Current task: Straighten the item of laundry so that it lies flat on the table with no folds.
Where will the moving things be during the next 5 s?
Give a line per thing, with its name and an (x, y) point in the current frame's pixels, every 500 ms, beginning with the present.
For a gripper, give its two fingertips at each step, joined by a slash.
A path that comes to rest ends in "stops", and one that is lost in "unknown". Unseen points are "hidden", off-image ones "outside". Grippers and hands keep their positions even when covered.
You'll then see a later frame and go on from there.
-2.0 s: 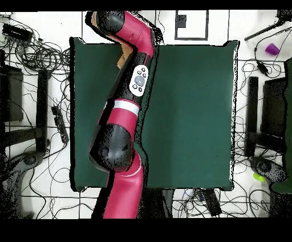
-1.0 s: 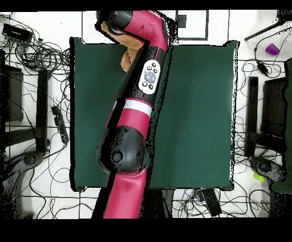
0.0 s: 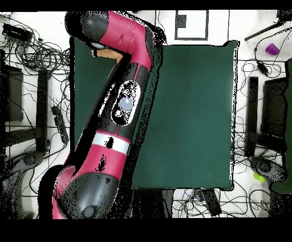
tan towel: (115, 49) (135, 52) (156, 53) (158, 55) (148, 62) (130, 66) (130, 71) (136, 76) (156, 82) (180, 85) (180, 85)
gripper: (108, 31)/(108, 31) (137, 31)/(137, 31) (172, 38)/(172, 38) (160, 54)/(160, 54) (133, 53)/(133, 53) (122, 57)/(122, 57) (129, 60)/(129, 60) (146, 64)/(146, 64) (184, 77)/(184, 77) (210, 82)/(210, 82) (207, 81)/(207, 81)

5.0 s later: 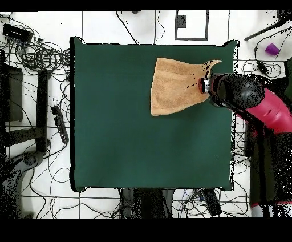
gripper: (206, 81)/(206, 81) (204, 78)/(204, 78) (204, 78)/(204, 78) (207, 77)/(207, 77) (211, 77)/(211, 77) stops

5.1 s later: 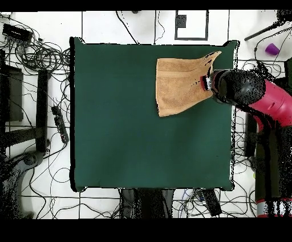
tan towel: (184, 84) (184, 84) (191, 86) stops
gripper: (211, 78)/(211, 78) (210, 78)/(210, 78) (206, 79)/(216, 77) (209, 75)/(220, 73) (210, 68)/(221, 66) (193, 31)/(205, 28) (163, 22)/(174, 19) (162, 35)/(172, 32) (175, 32)/(185, 29) (176, 28)/(187, 26) (162, 17)/(174, 16)

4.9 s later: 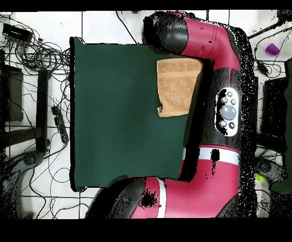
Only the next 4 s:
gripper: (163, 18)/(175, 16) (161, 17)/(172, 16) (169, 33)/(180, 32) (166, 46)/(176, 45) (151, 47)/(161, 46) (151, 39)/(162, 38) (164, 37)/(175, 37) (159, 38)/(170, 38) (152, 38)/(162, 38)

